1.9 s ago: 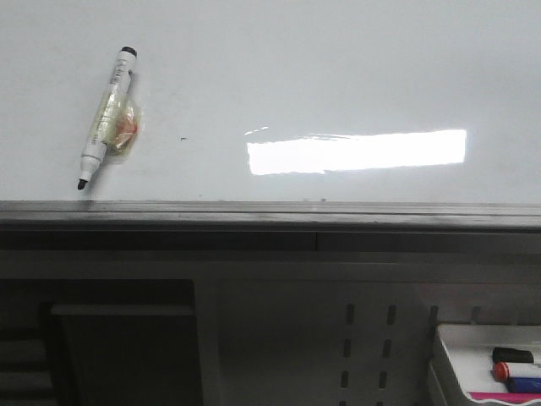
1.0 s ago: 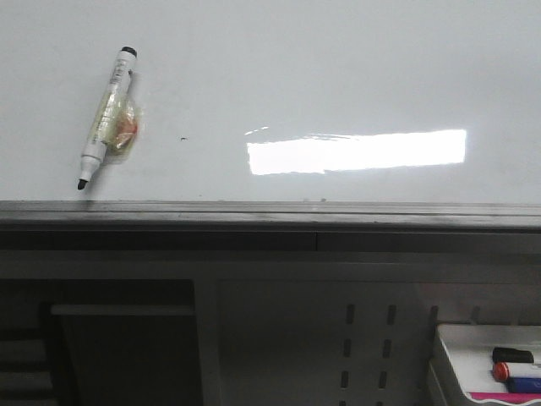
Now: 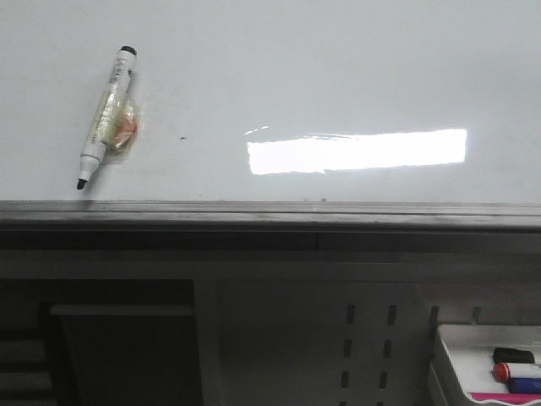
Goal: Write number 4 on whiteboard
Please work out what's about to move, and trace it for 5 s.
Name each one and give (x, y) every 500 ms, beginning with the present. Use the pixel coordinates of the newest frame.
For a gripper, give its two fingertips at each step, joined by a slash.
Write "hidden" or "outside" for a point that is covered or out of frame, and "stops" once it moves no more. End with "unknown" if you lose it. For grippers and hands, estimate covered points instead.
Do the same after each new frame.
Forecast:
white marker with taped red magnet: (107, 118) (107, 118) (107, 118) (108, 117) (109, 117) (129, 103) (186, 80) (225, 66) (227, 60) (235, 30) (229, 25)
left gripper: outside outside outside (61, 143)/(20, 124) (102, 151)/(81, 133) (130, 147)/(112, 129) (163, 140)/(145, 106) (190, 135)/(173, 86) (177, 132)/(157, 81) (110, 112)/(78, 53) (78, 100)/(43, 44)
right gripper: outside outside outside outside outside outside (320, 36)/(380, 36) (261, 40)/(332, 41) (225, 61)/(260, 61) (239, 26)/(269, 26) (230, 18)/(254, 18)

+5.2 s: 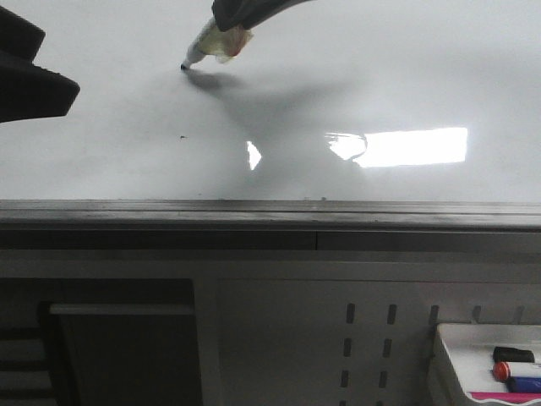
white marker with taped red magnet: (222, 30) (222, 78) (227, 93) (223, 102) (177, 87) (132, 73) (92, 65) (79, 84) (86, 93) stops
left gripper: (75, 97)/(41, 46) (71, 102)/(38, 50) (72, 101)/(39, 49) (76, 102)/(42, 52) (90, 113)/(55, 72) (105, 124)/(69, 92) (114, 133)/(85, 102) (94, 123)/(95, 67) (31, 50)/(16, 25) outside outside
right gripper: (220, 21)/(243, 22) (220, 68)/(243, 71) (227, 81)/(251, 82) (228, 90)/(257, 89) (199, 83)/(254, 78) (171, 75)/(251, 67) (151, 68)/(250, 57) (163, 63)/(257, 52) outside outside outside

